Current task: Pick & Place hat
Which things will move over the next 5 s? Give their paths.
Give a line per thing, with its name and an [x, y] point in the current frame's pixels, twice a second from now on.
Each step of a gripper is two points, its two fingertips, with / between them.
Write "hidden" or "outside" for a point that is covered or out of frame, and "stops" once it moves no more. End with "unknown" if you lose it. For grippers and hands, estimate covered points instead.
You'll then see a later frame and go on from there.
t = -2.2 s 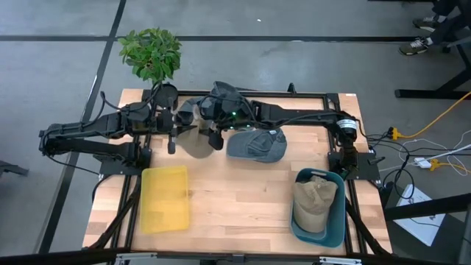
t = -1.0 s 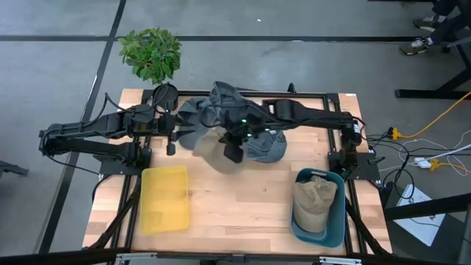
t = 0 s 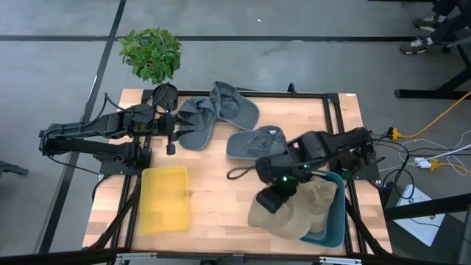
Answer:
tan baseball cap: [280, 213] [295, 221] [317, 217] [323, 207] [319, 208] [316, 210] [317, 211] stops
robot's right gripper: [275, 205]/[276, 205] [295, 213]/[295, 213] [313, 202]/[314, 202] [324, 190]/[325, 189] [319, 198]/[320, 198] [323, 204]/[327, 204] [319, 200]/[330, 196] [311, 197]/[318, 193] [310, 202]/[310, 202] [283, 174]/[284, 173] [258, 159]/[261, 153]

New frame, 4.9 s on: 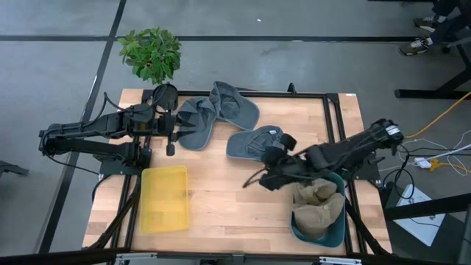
blue-gray baseball cap: [257, 144] [257, 144] [257, 144] [257, 144] [257, 144] [250, 140] [239, 134] [237, 135] [226, 135] [214, 135] [201, 134]
robot's left gripper: [195, 127]/[195, 132] [194, 129]/[194, 134] [194, 129]/[195, 133] [192, 131]/[192, 135] [192, 131]/[192, 136] [191, 132]/[191, 136] [190, 140]/[190, 144] [193, 153]/[193, 153] [195, 167]/[195, 168] [199, 170]/[194, 179] [206, 158]/[203, 171]
robot's right gripper: [262, 159]/[264, 155] [253, 161]/[255, 150] [252, 162]/[254, 151] [244, 164]/[247, 153] [245, 163]/[247, 153] [244, 152]/[245, 152] [228, 143]/[229, 142] [227, 144]/[228, 143] [207, 142]/[208, 141] [202, 140]/[203, 139] [196, 141]/[196, 140]

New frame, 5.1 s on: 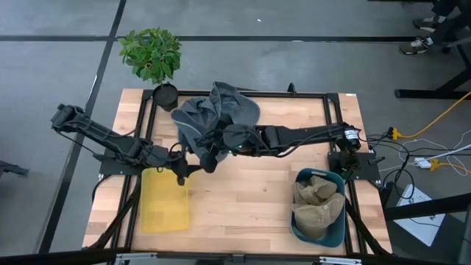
blue-gray baseball cap: [199, 134] [196, 124] [197, 124] [206, 132] [209, 137] [209, 142] [197, 159] [198, 174] [201, 183] stops
robot's left gripper: [207, 154]/[205, 166] [205, 135]/[207, 146] [205, 138]/[206, 139] [198, 145]/[198, 146] [192, 145]/[192, 146] [190, 143]/[190, 144] [193, 148]/[193, 149] [200, 160]/[200, 161] [200, 182]/[200, 183] [200, 177]/[200, 178] [202, 174]/[202, 175]
robot's right gripper: [195, 139]/[195, 138] [193, 125]/[194, 124] [195, 126]/[196, 124] [215, 123]/[216, 122] [220, 131]/[223, 127] [223, 147]/[231, 132] [231, 155]/[239, 141] [220, 162]/[224, 146] [216, 176]/[218, 160] [204, 187]/[205, 170] [199, 184]/[200, 171]

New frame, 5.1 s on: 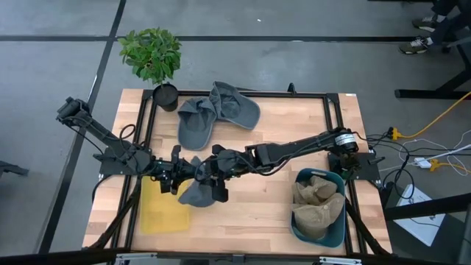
blue-gray baseball cap: [199, 184] [206, 178] [206, 164] [204, 163] [200, 166] [197, 169] [187, 179] [175, 190] [159, 196] [153, 190] [155, 193]
robot's left gripper: [202, 173]/[202, 175] [202, 167]/[202, 170] [194, 156]/[194, 166] [195, 148]/[196, 160] [197, 154]/[197, 157] [195, 159]/[195, 159] [180, 175]/[180, 175] [162, 187]/[162, 187] [151, 188]/[151, 188] [148, 179]/[148, 179] [145, 194]/[145, 194]
robot's right gripper: [200, 183]/[201, 173] [204, 176]/[204, 175] [205, 161]/[206, 160] [202, 156]/[202, 155] [199, 157]/[200, 155] [198, 170]/[199, 164] [205, 195]/[204, 183] [212, 203]/[211, 190] [214, 203]/[212, 190] [211, 200]/[209, 187] [210, 200]/[208, 187]

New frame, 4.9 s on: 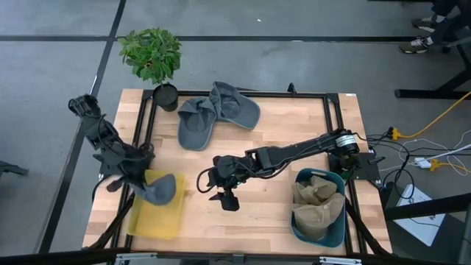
blue-gray baseball cap: [155, 190] [154, 198] [158, 196] [160, 198] [160, 197] [160, 196] [160, 196] [161, 196] [164, 197] [177, 197] [190, 197]
yellow plastic tray: [156, 204] [156, 204] [156, 204] [156, 204] [156, 204] [156, 204] [156, 204] [156, 204] [159, 204] [173, 205] [188, 205]
robot's left gripper: [147, 190]/[147, 190] [147, 193]/[146, 193] [155, 185]/[153, 187] [152, 186]/[148, 192] [151, 178]/[148, 183] [144, 172]/[141, 176] [144, 183]/[142, 186] [152, 197]/[152, 198] [155, 204]/[155, 204] [167, 209]/[167, 209] [190, 204]/[190, 204]
robot's right gripper: [210, 200]/[208, 187] [210, 200]/[208, 187] [210, 200]/[208, 187] [210, 197]/[208, 184] [210, 191]/[209, 177] [208, 187]/[209, 173] [208, 187]/[209, 174] [221, 202]/[220, 189] [226, 213]/[226, 200] stops

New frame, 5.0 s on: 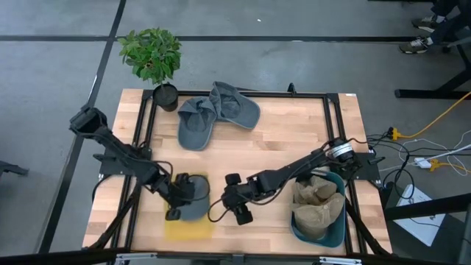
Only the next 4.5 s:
blue-gray baseball cap: [190, 197] [195, 191] [201, 185] [206, 180] stops
yellow plastic tray: [188, 205] [195, 200] [202, 195] [209, 189] stops
robot's left gripper: [190, 204]/[190, 204] [213, 184]/[213, 184] [215, 176]/[215, 176] [201, 150]/[201, 150] [196, 150]/[196, 150] [190, 138]/[190, 139] [182, 130]/[180, 134] [179, 130]/[174, 137] [180, 131]/[174, 137] [185, 131]/[181, 135]
robot's right gripper: [229, 211]/[226, 199] [234, 204]/[232, 191] [236, 194]/[235, 182] [224, 184]/[226, 172] [226, 179]/[230, 167] stops

